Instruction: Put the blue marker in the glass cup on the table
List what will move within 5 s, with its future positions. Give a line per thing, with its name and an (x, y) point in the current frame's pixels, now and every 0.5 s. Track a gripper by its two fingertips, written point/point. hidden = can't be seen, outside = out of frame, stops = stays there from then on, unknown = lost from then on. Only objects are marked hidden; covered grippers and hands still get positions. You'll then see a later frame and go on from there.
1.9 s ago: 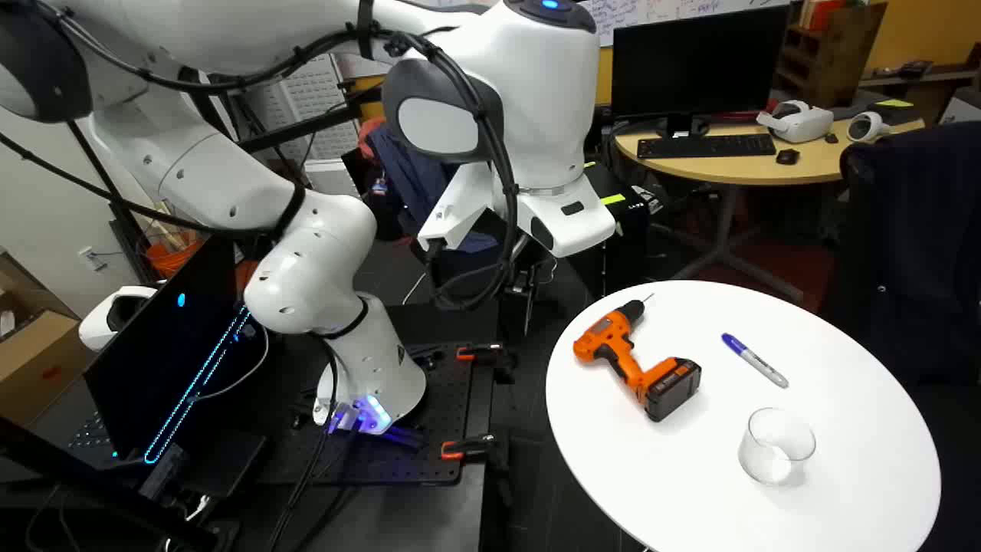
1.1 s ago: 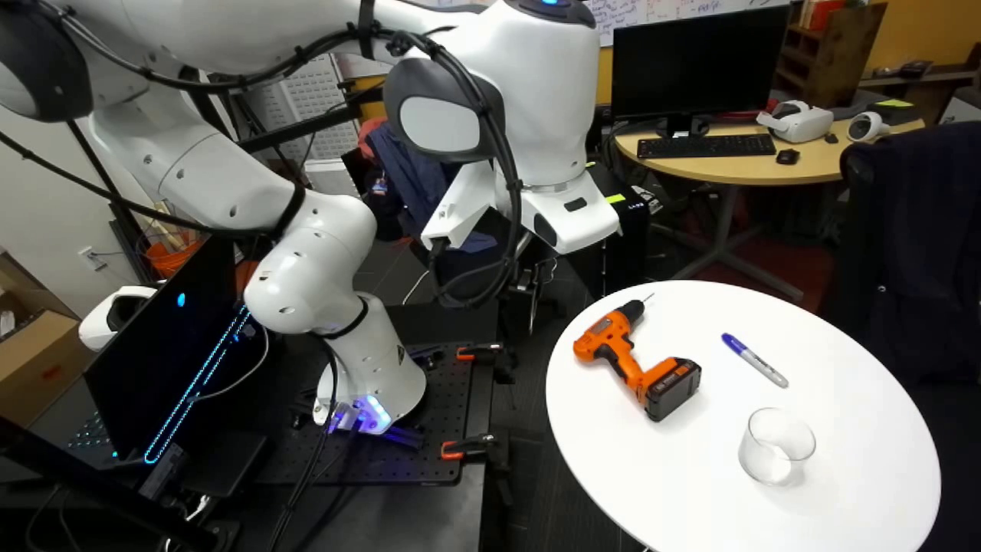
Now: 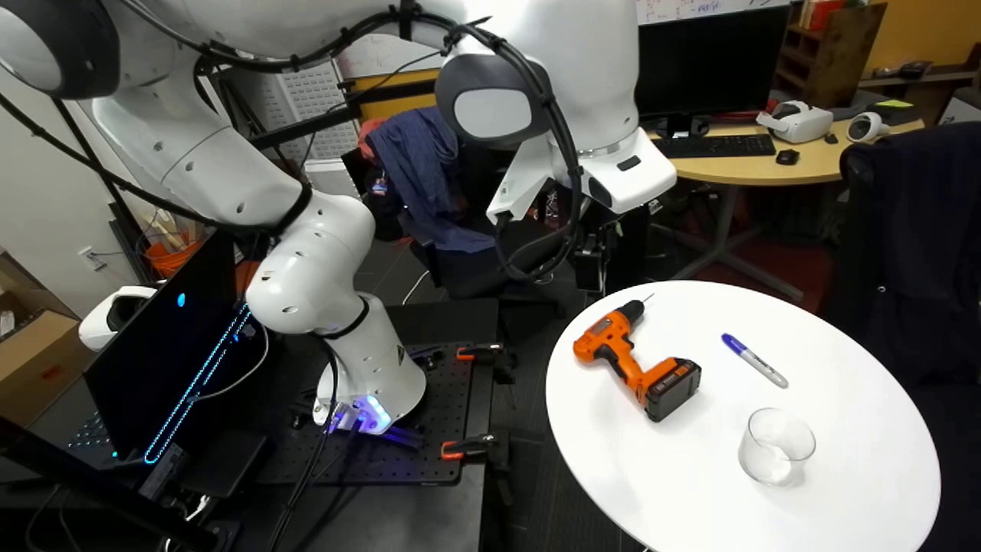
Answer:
gripper: (599, 294)/(610, 247) (651, 272)/(671, 224) (689, 281)/(723, 238) (709, 317)/(748, 281) (709, 318)/(749, 281) (709, 323)/(749, 286) (714, 306)/(751, 269) (724, 301)/(761, 269) (734, 307)/(773, 278) (737, 321)/(778, 298) (750, 342)/(789, 319)

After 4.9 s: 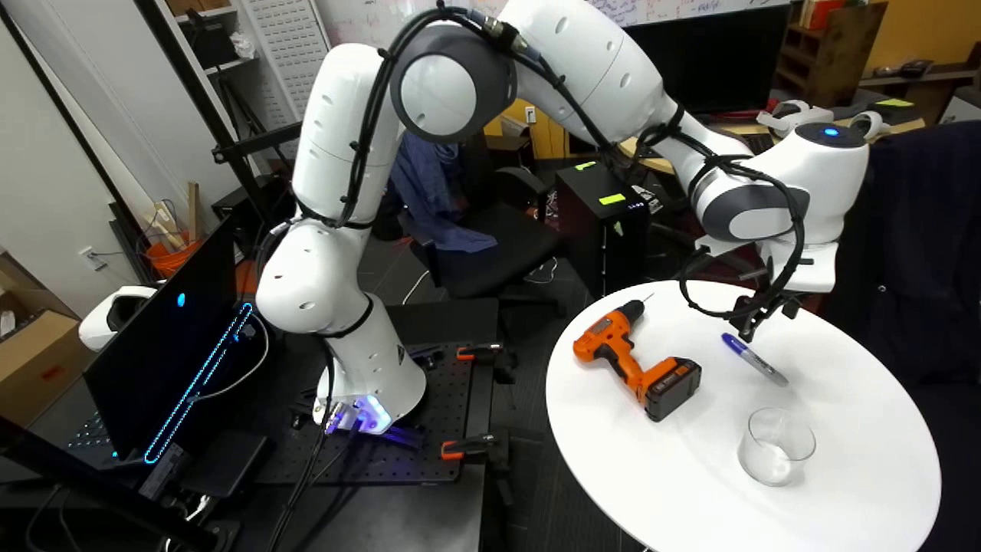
blue marker: (754, 360) (754, 360) (754, 360) (754, 360) (754, 360) (756, 360) (761, 356) (769, 346) (777, 335) (781, 327) (780, 324)
gripper: (748, 339)/(787, 317) (754, 348)/(791, 326) (748, 352)/(786, 332) (743, 363)/(780, 344) (746, 366)/(781, 348) (748, 364)/(783, 347) (759, 364)/(778, 355) (766, 362)/(775, 358) (775, 346)/(785, 342) (779, 332)/(789, 327) (775, 331)/(786, 327)

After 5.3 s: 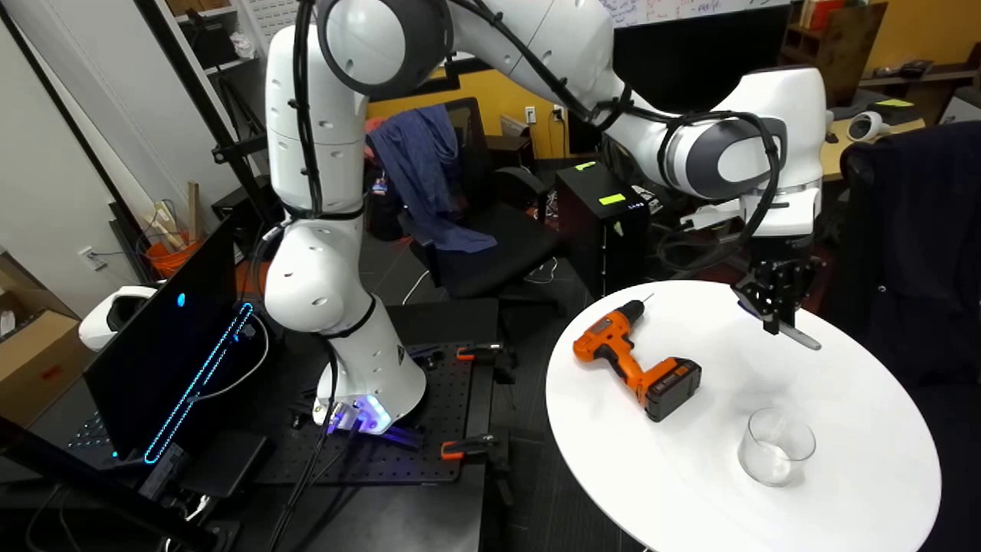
blue marker: (779, 324) (799, 345) (820, 366) (812, 394) (803, 422) (800, 439) (816, 443) (823, 437) (816, 440) stops
gripper: (774, 331)/(787, 326) (790, 345)/(805, 340) (812, 372)/(830, 367) (812, 401)/(831, 397) (794, 425)/(812, 423) (787, 443)/(806, 441) (805, 448)/(825, 446) (813, 442)/(832, 440) (807, 444)/(825, 443) (801, 445)/(818, 445) (800, 445)/(818, 445)

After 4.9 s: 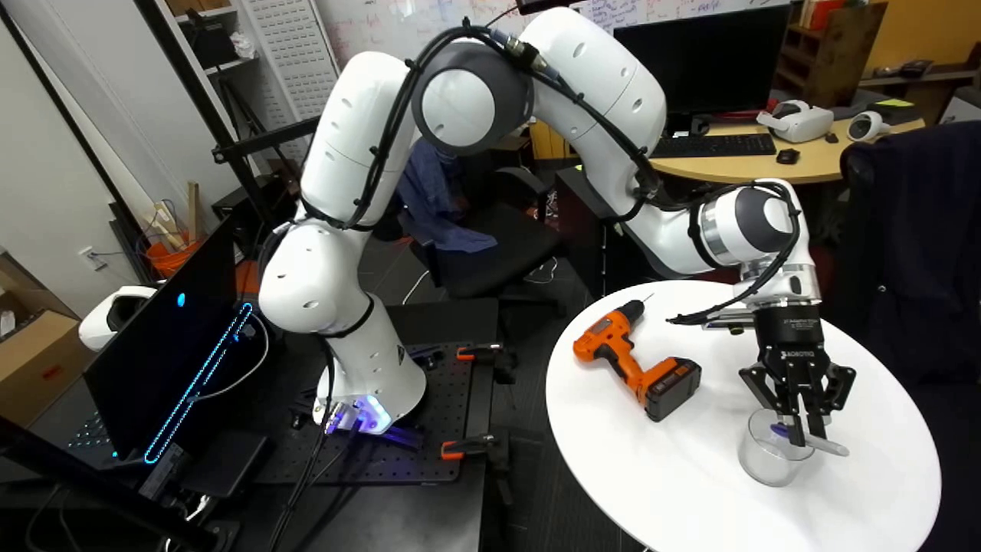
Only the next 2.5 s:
blue marker: (809, 440) (811, 437) (806, 436) (783, 451) stops
gripper: (800, 444)/(818, 444) (802, 442)/(819, 442) (799, 438)/(819, 439) (780, 430)/(835, 431) (791, 409)/(862, 407) (807, 337)/(877, 318)

